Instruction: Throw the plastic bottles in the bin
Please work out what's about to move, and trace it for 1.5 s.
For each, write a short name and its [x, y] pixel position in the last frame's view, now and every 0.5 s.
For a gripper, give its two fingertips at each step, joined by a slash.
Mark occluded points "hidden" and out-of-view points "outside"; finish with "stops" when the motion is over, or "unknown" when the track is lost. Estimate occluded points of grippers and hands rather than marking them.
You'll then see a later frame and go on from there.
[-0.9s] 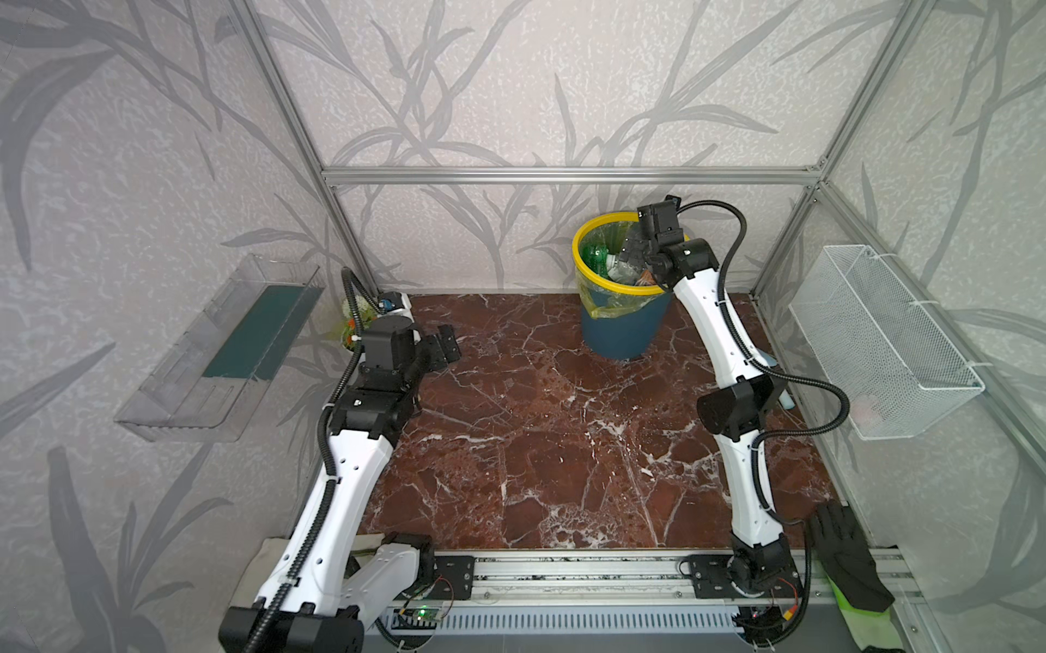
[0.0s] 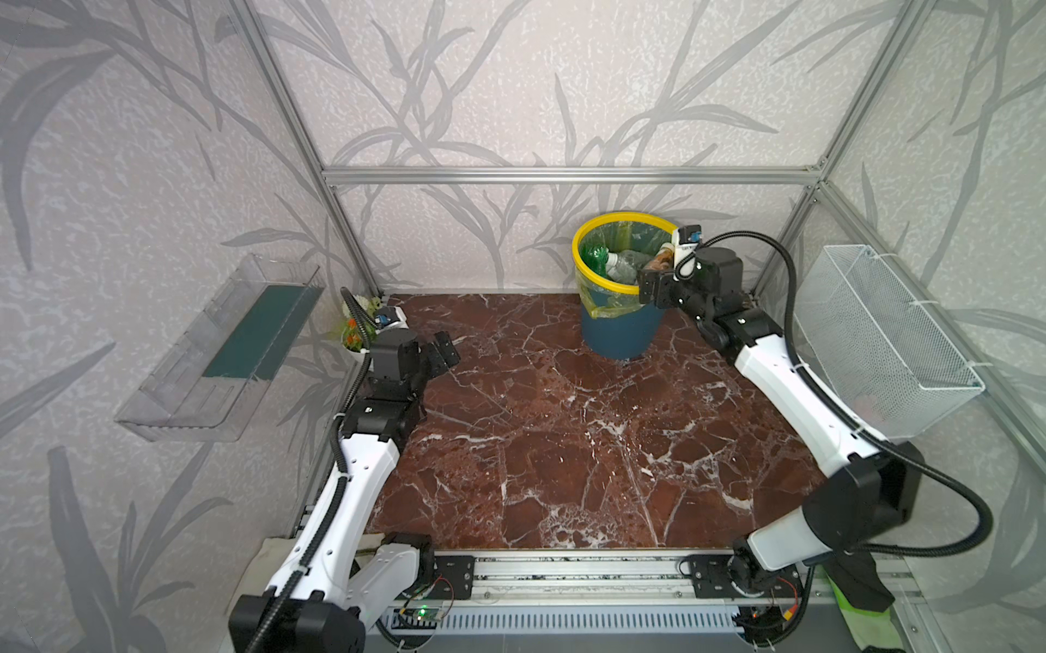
robot's left gripper: [406, 351]/[445, 334] [383, 391]/[420, 369] [391, 395]/[431, 381] [407, 383]/[446, 375]
robot's right gripper: [640, 274]/[682, 269] [693, 377]/[736, 383] [694, 381]/[735, 387] [679, 380]/[718, 380]

